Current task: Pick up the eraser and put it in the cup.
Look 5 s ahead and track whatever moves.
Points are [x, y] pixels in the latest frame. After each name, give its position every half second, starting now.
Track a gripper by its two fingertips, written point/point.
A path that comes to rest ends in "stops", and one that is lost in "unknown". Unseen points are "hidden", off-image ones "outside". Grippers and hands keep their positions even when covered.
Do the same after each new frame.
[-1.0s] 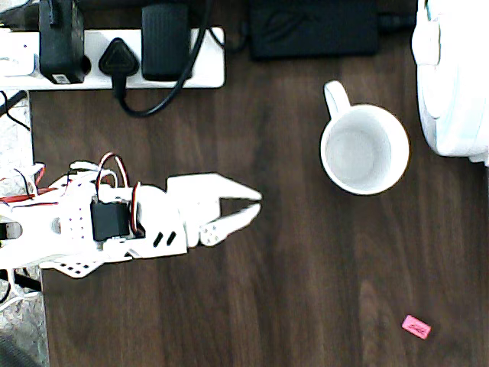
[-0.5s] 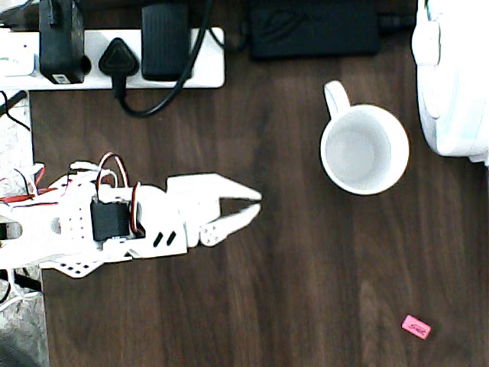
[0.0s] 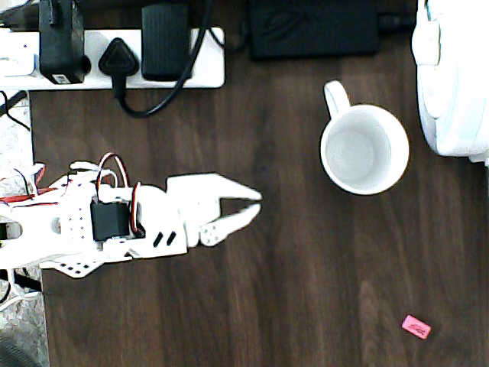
pink eraser: [416, 327] [416, 327] [416, 327] [416, 327] [416, 327] [416, 327] [416, 327] [421, 324] [422, 320] [424, 301] [430, 258]
white robot gripper: [261, 196]/[260, 206] [261, 196]/[260, 206] [316, 256]/[310, 273] [375, 294]/[365, 318] [428, 306]/[414, 335] [426, 311]/[410, 332] [425, 312]/[405, 335] [424, 313]/[411, 326] [423, 310]/[413, 319] [425, 290]/[415, 301] [432, 244]/[422, 261]

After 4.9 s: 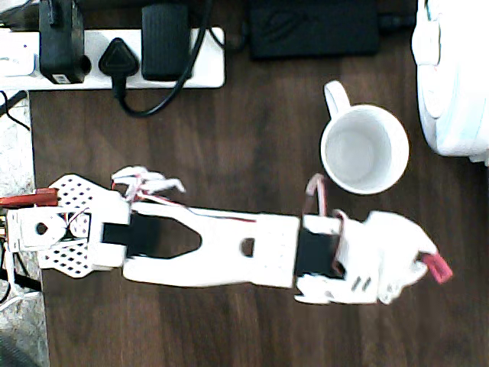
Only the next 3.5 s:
pink eraser: [436, 267] [403, 225] [370, 183] [350, 157] stops
white robot gripper: [437, 252]/[426, 268] [412, 212]/[404, 233] [388, 171]/[381, 199] [369, 146]/[365, 162] [304, 187]/[302, 197] [266, 203]/[265, 212] [261, 204]/[259, 212] [261, 203]/[259, 212]

